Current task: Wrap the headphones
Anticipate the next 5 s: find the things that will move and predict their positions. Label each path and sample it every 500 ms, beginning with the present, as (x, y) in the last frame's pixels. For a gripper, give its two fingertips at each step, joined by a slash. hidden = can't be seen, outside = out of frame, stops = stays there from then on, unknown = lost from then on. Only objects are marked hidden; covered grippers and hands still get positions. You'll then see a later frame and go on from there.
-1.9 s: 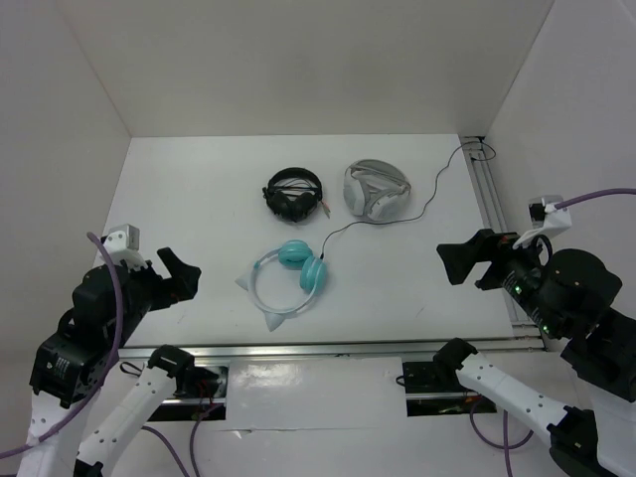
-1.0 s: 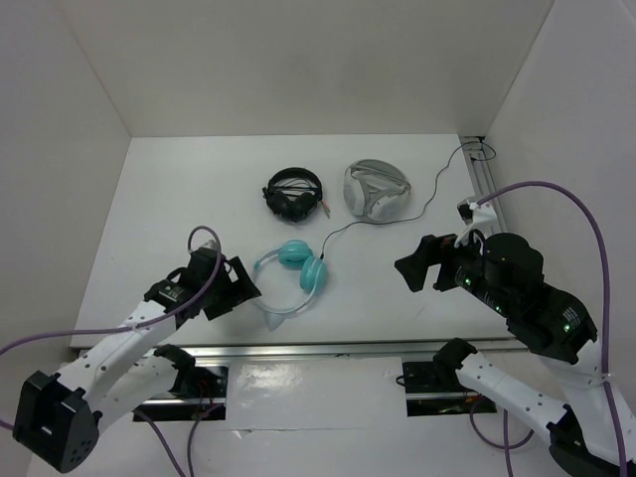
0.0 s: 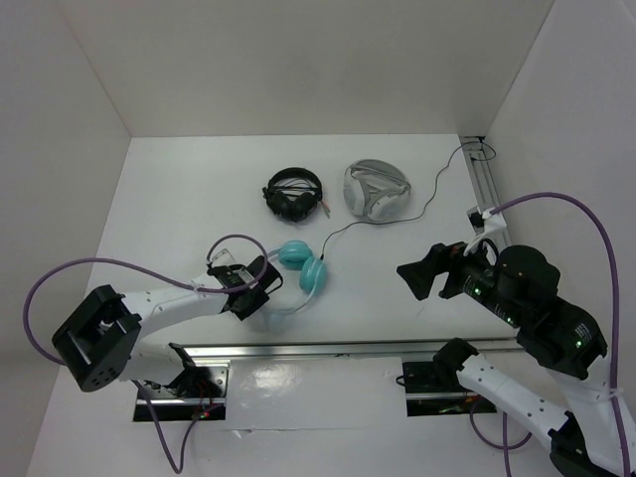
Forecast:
teal cat-ear headphones: (285, 281) (281, 282) (261, 249) (232, 200) (229, 192) (227, 192) (221, 196) (221, 220) (286, 283) (310, 328) (313, 333)
robot's left gripper: (249, 310)/(259, 302) (249, 320)/(252, 318) (217, 278)/(221, 277) (162, 191)/(166, 190) (171, 199)/(175, 198) (166, 200)/(170, 199) (157, 202)/(160, 200) (168, 224)/(172, 223) (269, 263)/(271, 265) (286, 283)/(288, 286) (291, 286)/(293, 289)
robot's right gripper: (398, 266)/(429, 256) (398, 268)/(426, 256) (382, 258)/(411, 246) (334, 247)/(358, 226) (317, 239)/(336, 225) (321, 249)/(322, 248) (324, 253)/(324, 253) (350, 232)/(350, 232) (333, 247)/(333, 247) (352, 242)/(352, 242) (350, 238)/(350, 238)

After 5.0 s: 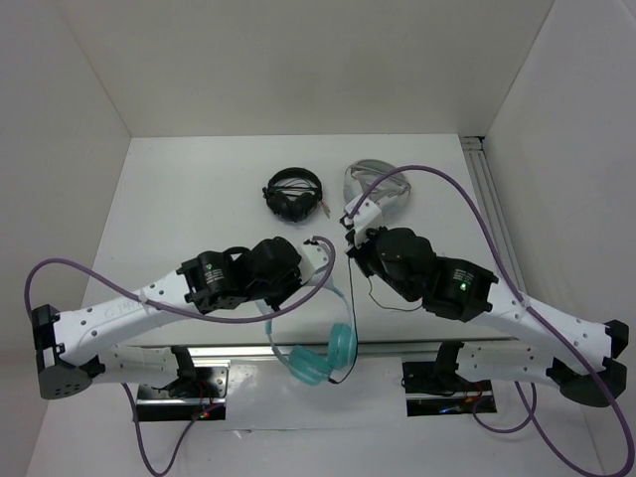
teal cat-ear headphones: (313, 333) (317, 324) (322, 318) (321, 324) (311, 323) (310, 285) (274, 220) (253, 196) (270, 250) (300, 302) (296, 307)
robot's left gripper: (291, 287)/(293, 290) (279, 262)/(282, 264) (291, 279)/(293, 282) (296, 285)/(298, 288) (281, 277)/(283, 280) (272, 253)/(275, 255) (225, 220)/(228, 220) (185, 202)/(188, 200) (230, 250)/(233, 250) (272, 284)/(275, 285) (256, 279)/(259, 281)
robot's right gripper: (350, 239)/(350, 239) (354, 216)/(354, 216) (352, 211)/(352, 211) (343, 221)/(343, 221) (334, 229)/(334, 229) (299, 251)/(299, 251) (276, 295)/(276, 295) (260, 342)/(260, 342) (289, 263)/(289, 263) (353, 214)/(353, 214) (346, 220)/(346, 220)

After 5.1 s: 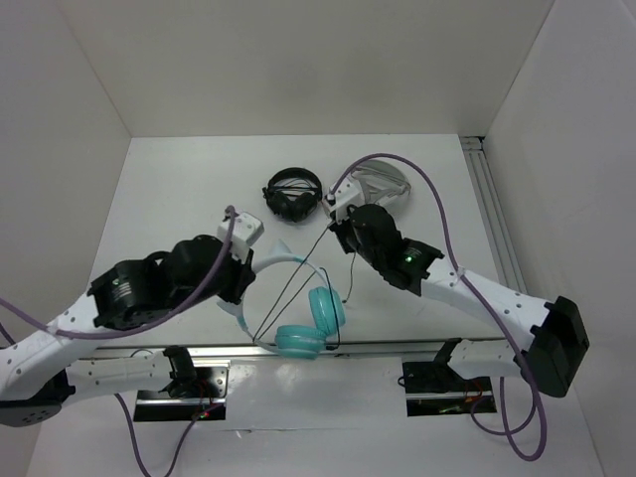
teal cat-ear headphones: (293, 306) (290, 297) (287, 272) (281, 280) (265, 302) (257, 257) (254, 223) (256, 234) (257, 242) (261, 258) (279, 279)
robot's left gripper: (252, 273)/(255, 275) (248, 263)/(251, 265) (237, 246)/(240, 247) (235, 257)/(239, 258) (220, 282)/(223, 283) (212, 253)/(216, 254) (199, 225)/(203, 224) (196, 239)/(199, 238) (198, 239)/(202, 238) (209, 252)/(212, 252) (235, 260)/(238, 261)
robot's right gripper: (337, 223)/(337, 223) (290, 246)/(296, 240) (277, 269)/(277, 269) (303, 231)/(303, 231) (343, 194)/(343, 194) (299, 256)/(299, 256) (261, 317)/(261, 317) (243, 315)/(243, 315) (257, 327)/(257, 327) (269, 324)/(269, 324) (292, 301)/(293, 300)

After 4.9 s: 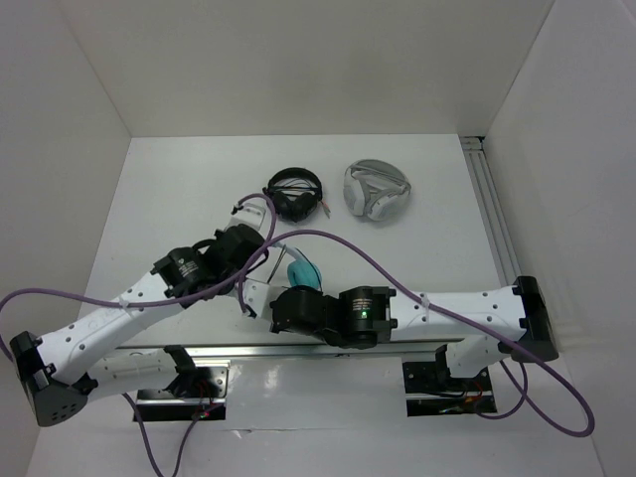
teal cat-ear headphones: (278, 277) (281, 293) (293, 305) (296, 305) (300, 304) (300, 309) (286, 325) (281, 301) (286, 282) (315, 280) (365, 268)
robot's left gripper: (234, 258)/(238, 259) (238, 266)/(241, 268) (251, 276)/(254, 278) (259, 274)/(262, 276) (261, 276)/(264, 278) (261, 278)/(263, 280) (252, 288)/(254, 290) (240, 271)/(243, 273) (242, 261)/(246, 262) (273, 261)/(276, 261) (345, 251)/(348, 252)
robot's right gripper: (290, 303)/(290, 303) (310, 291)/(310, 291) (304, 280)/(304, 280) (308, 266)/(308, 265) (317, 256)/(317, 256) (322, 250)/(327, 244) (332, 242)/(338, 235) (328, 240)/(352, 225) (331, 243)/(366, 227) (350, 226)/(390, 217) (383, 224)/(424, 219)

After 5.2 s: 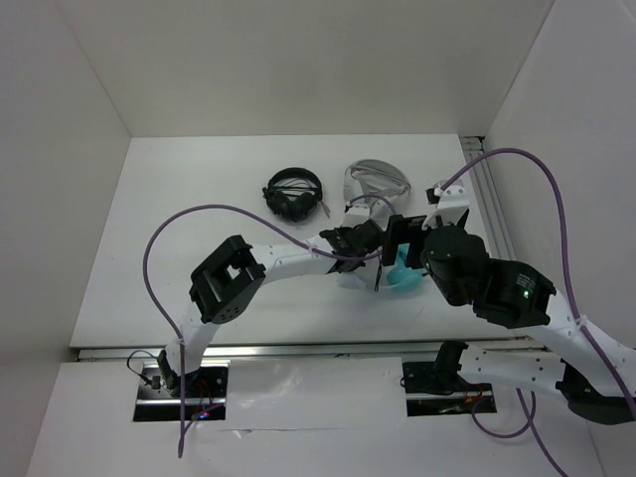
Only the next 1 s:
robot's left gripper: (346, 255)/(350, 255) (316, 256)/(348, 260) (222, 254)/(259, 251)
robot's right gripper: (382, 233)/(422, 228) (367, 240)/(405, 230) (387, 237)/(426, 229)

